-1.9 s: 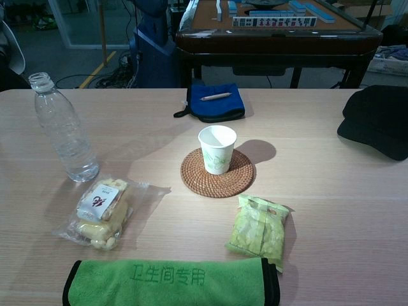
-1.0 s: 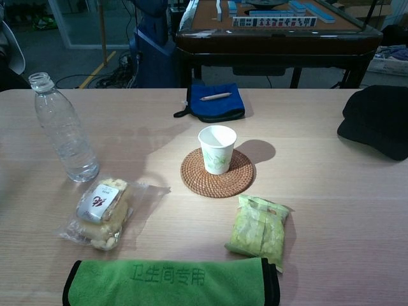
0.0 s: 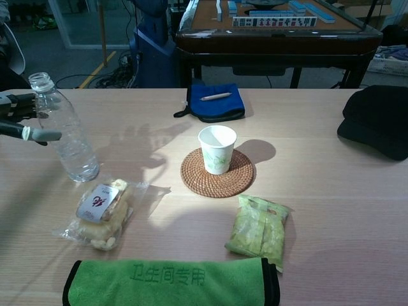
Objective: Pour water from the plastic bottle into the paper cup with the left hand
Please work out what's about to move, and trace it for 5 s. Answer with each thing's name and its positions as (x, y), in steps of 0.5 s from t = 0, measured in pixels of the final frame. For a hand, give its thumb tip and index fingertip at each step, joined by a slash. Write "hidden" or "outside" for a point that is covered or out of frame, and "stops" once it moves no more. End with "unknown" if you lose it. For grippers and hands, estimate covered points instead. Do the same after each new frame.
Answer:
clear plastic bottle: (66, 131) (68, 130) (76, 130) (78, 130) (79, 131) (79, 132) (79, 132) (83, 121) (101, 106) (122, 102) (136, 107)
left robot hand: (61, 135)/(58, 98) (77, 138)/(73, 102) (90, 137)/(84, 101) (96, 138)/(87, 105) (96, 137)/(85, 107) (97, 138)/(84, 110) (100, 140)/(85, 113) (107, 130)/(90, 100) (125, 124)/(110, 89) (140, 124)/(136, 85) (151, 130)/(152, 90)

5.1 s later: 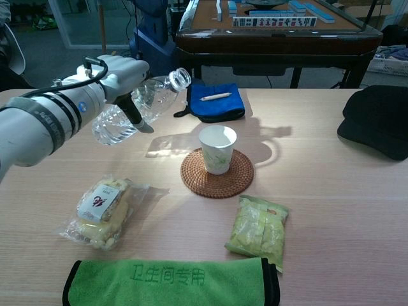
clear plastic bottle: (139, 108) (144, 114) (147, 115) (148, 113) (145, 111) (143, 109) (142, 106) (139, 103) (142, 105) (152, 113) (169, 125)
left robot hand: (153, 131)/(156, 91) (153, 135)/(160, 96) (152, 137)/(166, 100) (149, 136)/(167, 100) (145, 134)/(167, 99) (143, 133)/(167, 99) (142, 130)/(167, 97) (140, 128)/(165, 95) (143, 129)/(167, 96) (152, 137)/(173, 102) (172, 148)/(185, 110)

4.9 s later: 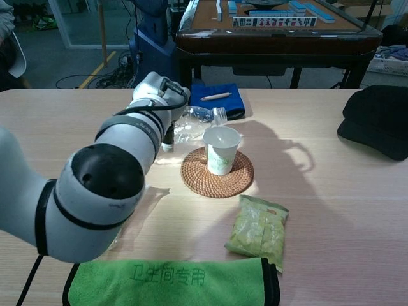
clear plastic bottle: (168, 128) (174, 111) (140, 92) (112, 86) (88, 89) (67, 100) (53, 112) (47, 121) (49, 125) (51, 126) (53, 127)
left robot hand: (170, 152)/(185, 114) (184, 132)/(187, 93) (162, 110)/(152, 73) (138, 100)/(121, 66) (114, 99)/(94, 70) (93, 106)/(72, 81) (79, 116)/(58, 93) (73, 125)/(52, 102) (74, 129)/(53, 106) (75, 132)/(55, 107) (77, 134)/(59, 107)

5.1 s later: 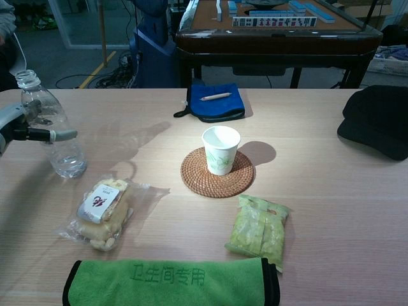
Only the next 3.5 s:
left robot hand: (77, 134)/(60, 106) (77, 136)/(66, 105) (73, 138)/(60, 104) (54, 142)/(46, 103) (29, 149)/(22, 103) outside outside outside

